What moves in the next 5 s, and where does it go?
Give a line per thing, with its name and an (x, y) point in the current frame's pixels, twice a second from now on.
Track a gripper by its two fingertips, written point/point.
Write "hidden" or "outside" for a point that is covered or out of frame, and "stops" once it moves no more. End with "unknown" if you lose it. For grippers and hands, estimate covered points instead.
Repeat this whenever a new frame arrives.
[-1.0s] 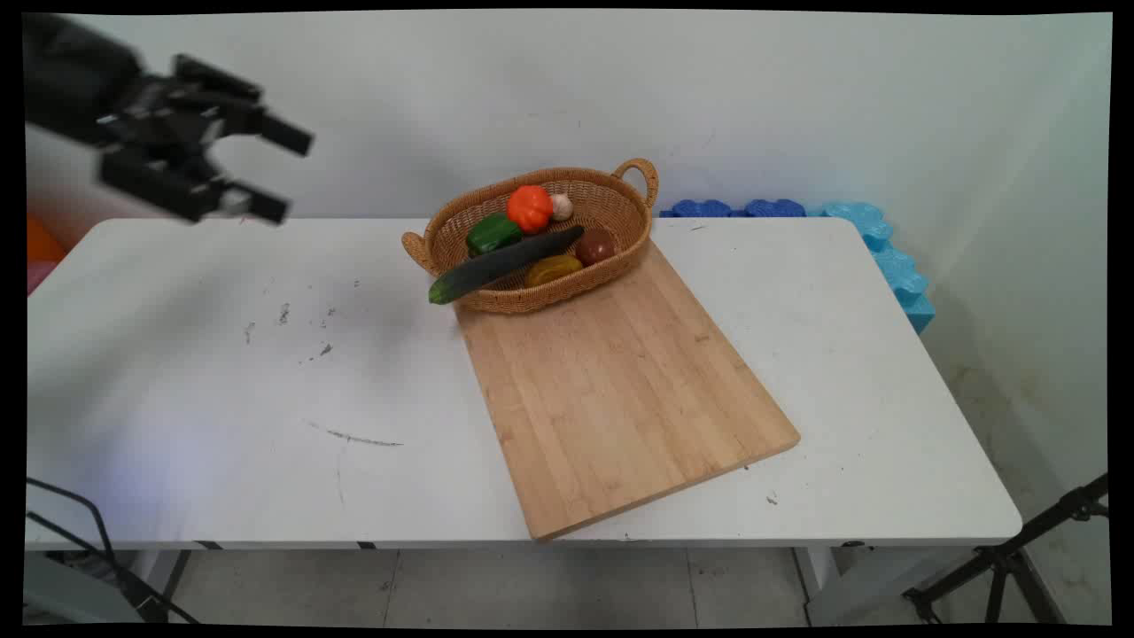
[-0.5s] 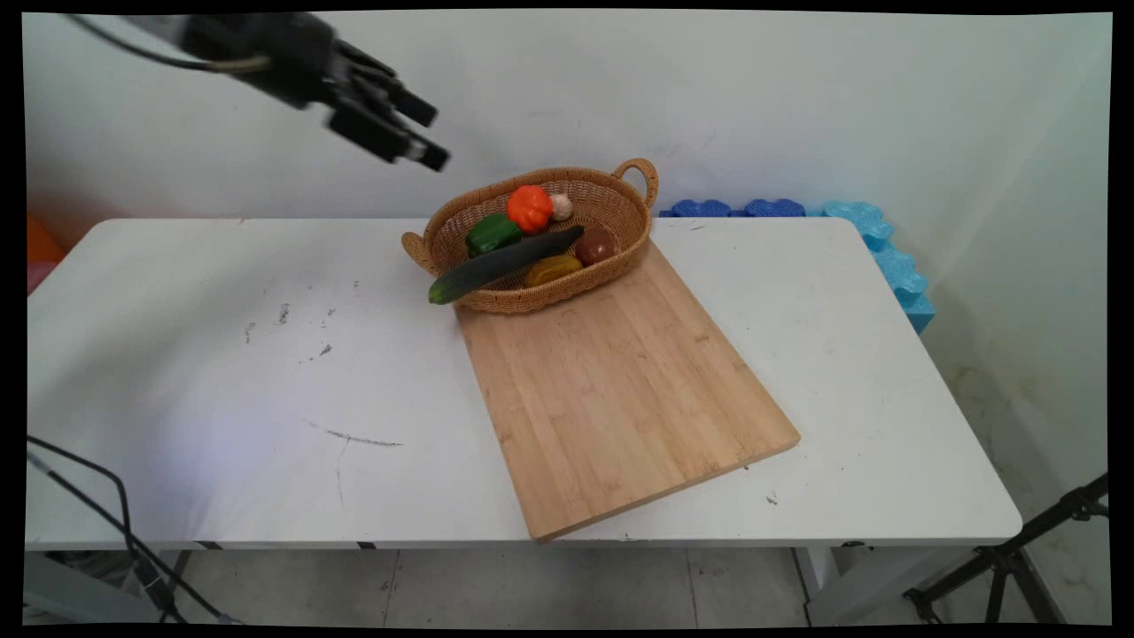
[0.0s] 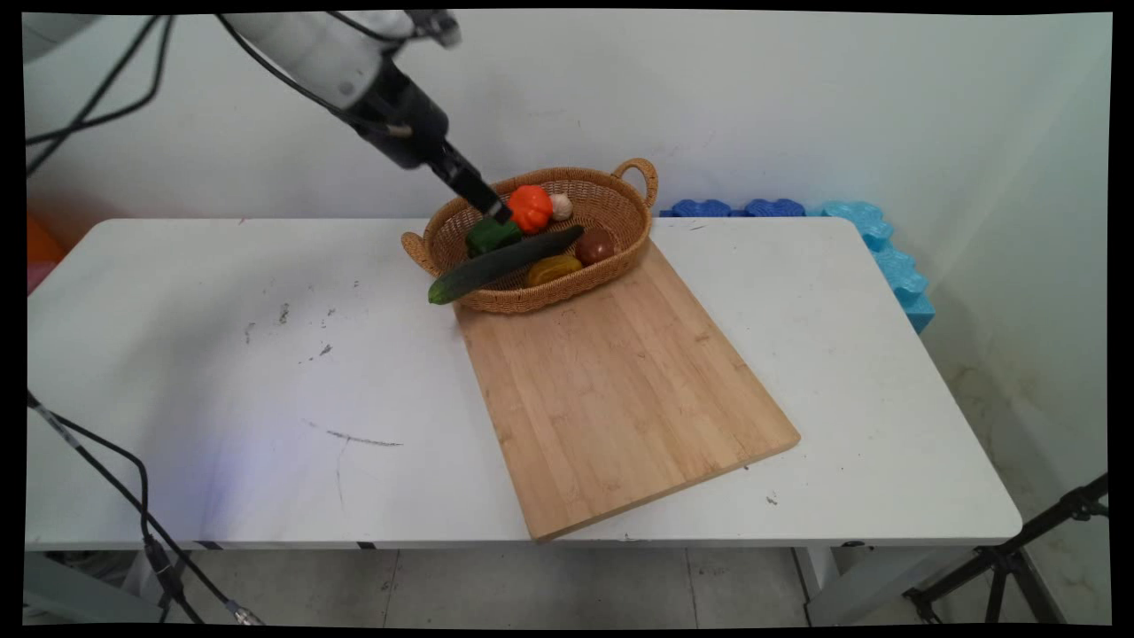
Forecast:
long green cucumber: (503, 262) (503, 262) (504, 260) (512, 244) (514, 211) (520, 180) (536, 199) (550, 249) (567, 284) (582, 291) (586, 302)
black robot gripper: (507, 218)/(491, 193) (499, 261)/(486, 237) (501, 288)/(489, 262) (509, 284)/(498, 264) (504, 264)/(495, 246) (509, 242)/(499, 224) (516, 268)/(506, 249) (522, 325)/(513, 304) (537, 357)/(528, 336) (553, 360)/(542, 341) (556, 366)/(545, 344)

